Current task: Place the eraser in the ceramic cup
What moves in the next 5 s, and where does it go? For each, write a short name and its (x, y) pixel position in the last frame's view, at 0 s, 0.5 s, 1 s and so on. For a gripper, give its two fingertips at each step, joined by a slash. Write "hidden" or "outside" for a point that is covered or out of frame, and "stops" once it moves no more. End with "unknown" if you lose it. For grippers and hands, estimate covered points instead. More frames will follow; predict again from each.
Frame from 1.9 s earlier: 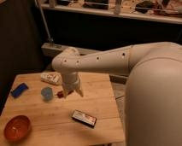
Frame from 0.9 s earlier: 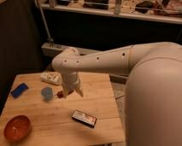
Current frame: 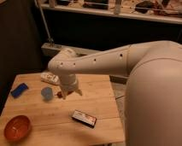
robot's right gripper: (63, 98)/(80, 93) (65, 103)/(79, 90) (58, 105)/(72, 90) (67, 109)/(78, 94) (68, 109)/(79, 94) (66, 111)/(77, 96) (68, 118)/(76, 103) (70, 126)/(75, 109) (74, 124)/(79, 107) (73, 123)/(78, 107) (72, 122)/(77, 106)

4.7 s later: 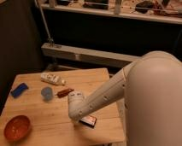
black whiteboard eraser with white label: (84, 119) (84, 119) (84, 119) (84, 116) (84, 117) (84, 117) (84, 117) (84, 117) (84, 117) (82, 117) (81, 117)
robot's right gripper: (72, 123)/(77, 107) (73, 121)/(78, 105) (73, 119)/(77, 107) (71, 118)/(76, 106) (72, 119)/(76, 106) (71, 117)/(75, 104) (72, 118)/(77, 106) (74, 115)/(77, 109) (74, 114)/(76, 109) (72, 113)/(75, 107) (70, 112)/(72, 106)

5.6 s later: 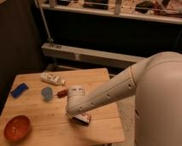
black whiteboard eraser with white label: (78, 116) (77, 115) (75, 114) (74, 112) (72, 110) (70, 108) (67, 104) (63, 98) (58, 90) (52, 83) (47, 79)
robot's right gripper: (69, 111)/(71, 106) (67, 109)/(70, 104) (66, 108)/(69, 102) (65, 108)/(67, 102) (63, 106)/(65, 100) (61, 104)/(63, 99) (58, 101)/(60, 95) (53, 94)/(55, 88) (48, 86)/(49, 80) (42, 81)/(43, 76) (37, 75)/(40, 70)

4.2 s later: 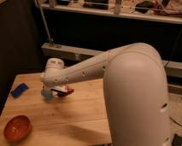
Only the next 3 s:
black whiteboard eraser with white label: (55, 87) (50, 81) (45, 77) (43, 80) (41, 83) (38, 85) (36, 86)
robot's right gripper: (45, 84)/(47, 78) (40, 78)/(41, 73) (36, 74)/(39, 69) (33, 77)/(36, 72) (31, 83)/(34, 77) (29, 80)/(32, 75) (28, 81)/(31, 76)

